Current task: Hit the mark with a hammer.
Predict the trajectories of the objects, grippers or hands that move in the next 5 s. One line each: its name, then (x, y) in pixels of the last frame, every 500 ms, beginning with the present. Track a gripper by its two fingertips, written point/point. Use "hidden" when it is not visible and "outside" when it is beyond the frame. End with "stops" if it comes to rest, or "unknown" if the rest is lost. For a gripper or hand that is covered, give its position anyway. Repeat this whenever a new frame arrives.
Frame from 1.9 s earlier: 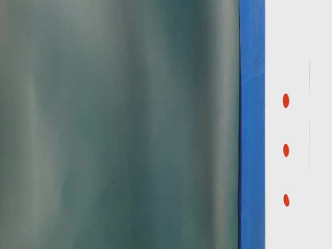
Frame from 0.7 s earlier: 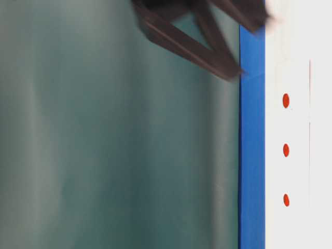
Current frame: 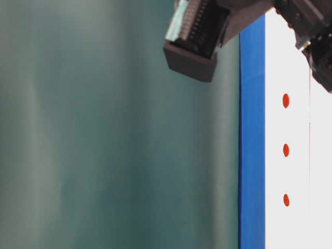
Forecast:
wooden mallet: hidden hidden hidden (198, 189) (195, 174) (166, 172) (136, 170) (111, 169) (109, 171) (107, 173) (108, 174)
right gripper: (331, 125)/(331, 130) (331, 127)/(331, 128) (331, 130)/(331, 127) (218, 131)/(206, 133) (205, 124)/(196, 125) (178, 122)/(164, 123) (151, 120)/(131, 121) (127, 119)/(104, 119) (125, 121)/(102, 121) (123, 123)/(100, 123) (123, 124)/(99, 124)

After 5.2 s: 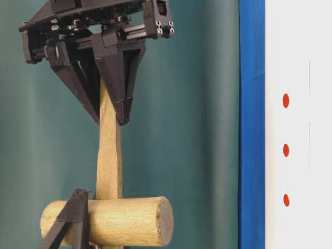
wooden mallet: (109, 174) (114, 172) (121, 175) (125, 174) (124, 173) (122, 172) (121, 171) (133, 168) (144, 163) (143, 159) (155, 149)
right gripper: (124, 123)/(100, 124) (127, 123)/(105, 124) (131, 126)/(84, 129) (140, 109)/(114, 116) (144, 111)/(123, 116) (147, 113)/(132, 117) (148, 114)/(136, 117) (156, 111)/(145, 114) (165, 103)/(156, 106) (165, 105)/(155, 107) (173, 110)/(165, 110)
left gripper: (81, 190)/(95, 194) (89, 189)/(101, 186) (95, 189)/(107, 186) (103, 192)/(108, 187) (101, 193)/(107, 190) (100, 193)/(106, 193) (99, 193)/(106, 194) (93, 210)/(101, 197) outside outside outside

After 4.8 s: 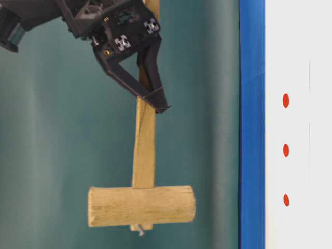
wooden mallet: (144, 149) (171, 150) (166, 134) (159, 118) (177, 111) (236, 99) (159, 74) (196, 71) (227, 69) (166, 77) (164, 103)
right gripper: (164, 109)/(156, 109) (187, 111)/(179, 111) (183, 92)/(175, 92) (179, 73)/(171, 73) (195, 61)/(187, 63) (257, 45)/(249, 48) (182, 20)/(174, 21) (215, 16)/(206, 17) (243, 12)/(235, 14) (188, 20)/(179, 23) (185, 45)/(176, 48)

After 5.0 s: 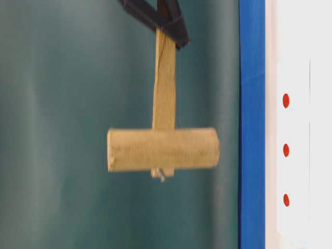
wooden mallet: (164, 103) (162, 139) (162, 155) (163, 155) (164, 156) (165, 157) (177, 158) (190, 159) (178, 160) (161, 161) (157, 162)
right gripper: (185, 44)/(176, 47) (182, 93)/(174, 94) (181, 114)/(173, 114) (182, 114)/(174, 114) (184, 113)/(176, 114) (185, 113)/(177, 114) (185, 113)/(176, 114) (182, 116)/(169, 116) (182, 117)/(162, 118) (181, 117)/(157, 119) (179, 117)/(158, 118)
left gripper: outside outside outside (162, 241)/(146, 233) (164, 203)/(152, 198) (165, 187)/(155, 185) (170, 189)/(161, 186) (176, 191)/(169, 189) (159, 186)/(173, 191) (139, 180)/(172, 190) (135, 181)/(169, 191)

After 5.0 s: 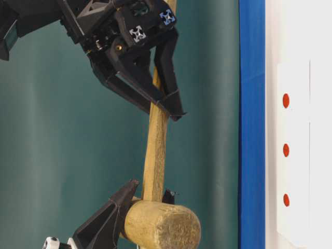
wooden mallet: (157, 162) (155, 162) (168, 151) (181, 140) (190, 137) (237, 150) (302, 169) hidden hidden hidden hidden
right gripper: (179, 117)/(158, 118) (177, 118)/(164, 120) (184, 104)/(170, 106) (190, 89)/(177, 91) (198, 80)/(186, 83) (246, 72)/(229, 75) (316, 80)/(298, 83) (331, 97)/(328, 100) (331, 122)/(331, 123) (331, 137)/(331, 138) (331, 137)/(331, 140)
left gripper: (135, 181)/(169, 191) (133, 181)/(166, 191) (126, 208)/(167, 217) (118, 234)/(169, 243) outside outside outside outside outside outside outside

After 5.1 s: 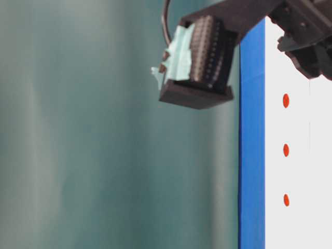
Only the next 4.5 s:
right gripper: (331, 137)/(331, 140) (331, 137)/(331, 140) (331, 120)/(327, 125) (262, 108)/(245, 112) (195, 63)/(180, 65) (147, 14)/(139, 15) outside outside outside outside

